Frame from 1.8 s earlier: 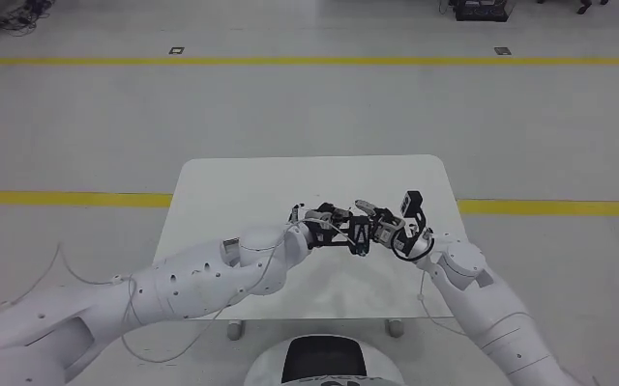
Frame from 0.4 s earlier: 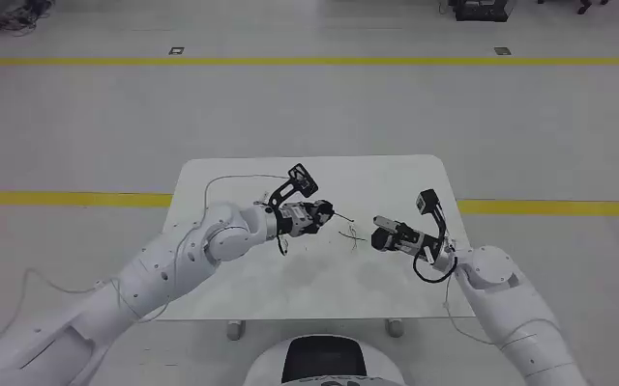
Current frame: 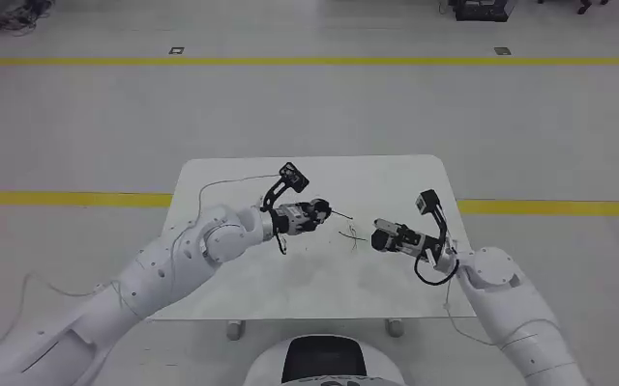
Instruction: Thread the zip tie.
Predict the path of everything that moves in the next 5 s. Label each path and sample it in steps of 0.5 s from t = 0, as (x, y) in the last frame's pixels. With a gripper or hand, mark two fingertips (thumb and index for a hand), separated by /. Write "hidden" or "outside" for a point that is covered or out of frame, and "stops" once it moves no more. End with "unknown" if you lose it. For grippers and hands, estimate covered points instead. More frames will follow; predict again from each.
black zip tie: (338, 214) (344, 223) (342, 224) (345, 231) (350, 238) stops
robot's left gripper: (328, 210)/(329, 210) (330, 220)/(330, 220) (326, 221)/(326, 221) (326, 225)/(326, 225) (333, 237)/(333, 237) (335, 239)/(335, 238) (335, 238)/(335, 238) (335, 239)/(335, 239) (336, 240)/(336, 239) (336, 239)/(336, 239) (326, 247)/(331, 224)
robot's right gripper: (377, 222)/(373, 239) (383, 242)/(377, 251) (384, 243)/(376, 251) (385, 242)/(375, 251) (383, 233)/(369, 247) (369, 240)/(364, 248) (367, 244)/(364, 247) (367, 245)/(366, 246) stops

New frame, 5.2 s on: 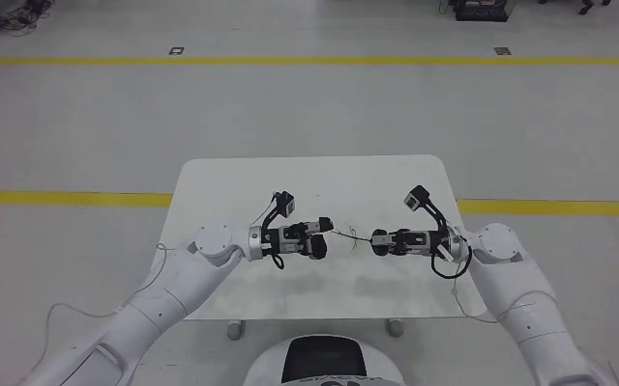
black zip tie: (352, 236) (352, 243) (350, 247) (347, 248) stops
robot's left gripper: (324, 248)/(329, 223) (330, 256)/(335, 229) (337, 255)/(346, 229) stops
robot's right gripper: (370, 242)/(370, 242) (369, 248)/(369, 248) (365, 251)/(365, 252) (361, 252)/(360, 252) stops

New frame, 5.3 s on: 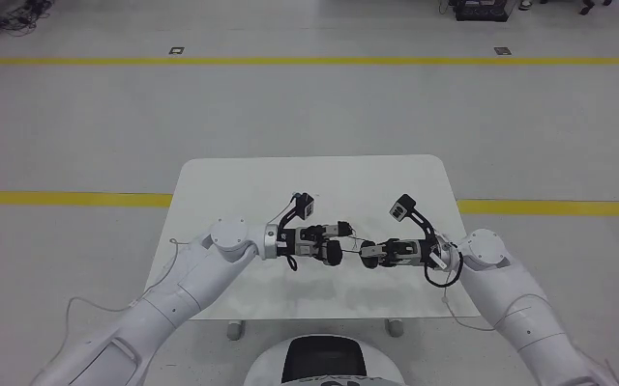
robot's left gripper: (340, 255)/(348, 228) (341, 257)/(350, 230) (342, 259)/(351, 232) (342, 259)/(351, 233) (341, 258)/(350, 232) (342, 259)/(351, 234) (347, 257)/(354, 239) (350, 255)/(355, 243) (352, 253)/(354, 247) stops

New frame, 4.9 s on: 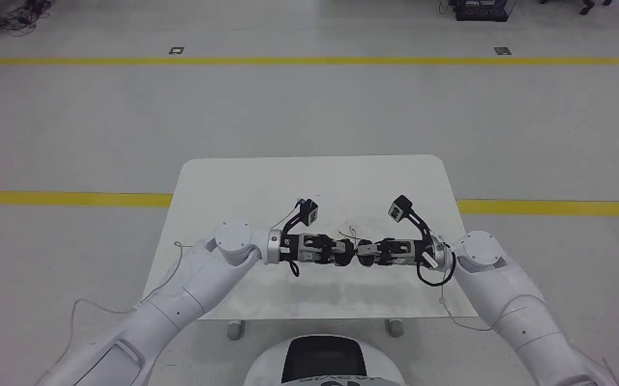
black zip tie: (340, 251) (340, 251) (340, 251) (337, 249) (322, 238) (307, 229) stops
robot's left gripper: (354, 251)/(354, 250) (354, 252)/(354, 250) (354, 251)/(354, 251) (350, 249)/(350, 249) (340, 242)/(340, 242) (318, 228)/(318, 228) stops
robot's right gripper: (355, 252)/(355, 252) (355, 254)/(355, 254) (355, 254)/(355, 255) (367, 240)/(361, 254) (374, 236)/(364, 257) (372, 235)/(364, 255) (368, 234)/(390, 233) (359, 230)/(383, 225) (349, 241)/(377, 223) (337, 240)/(366, 216) (338, 246)/(366, 218)

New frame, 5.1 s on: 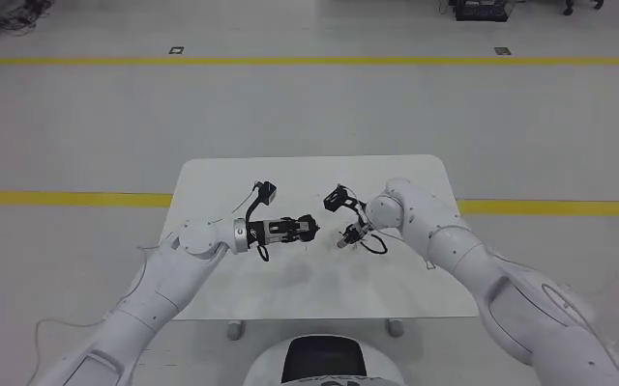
black zip tie: (352, 237) (352, 237) (352, 237) (352, 237) (352, 238) (351, 242) (349, 248) stops
robot's right gripper: (338, 248)/(366, 218) (339, 248)/(364, 215) (343, 246)/(357, 227) (348, 241)/(348, 241) (348, 246)/(348, 246) (346, 254)/(347, 254) (345, 256)/(348, 252) (342, 260)/(353, 241) (345, 256)/(351, 246) (344, 254)/(349, 246) (347, 250)/(347, 249)

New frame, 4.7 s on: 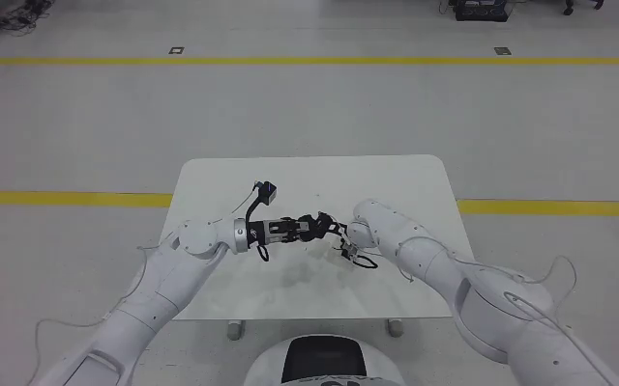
black zip tie: (346, 251) (346, 251) (346, 251) (347, 250) (347, 249) (347, 248) (344, 246) (342, 242) (339, 238) (339, 236) (339, 223)
robot's right gripper: (344, 253)/(349, 245) (347, 250)/(347, 249) (347, 251)/(348, 249) (346, 250)/(348, 246) (347, 252)/(350, 246) (346, 248)/(347, 247) (343, 244)/(344, 243) (342, 241)/(342, 241) (340, 239)/(340, 239) (340, 237)/(340, 236) (338, 221)/(339, 221)

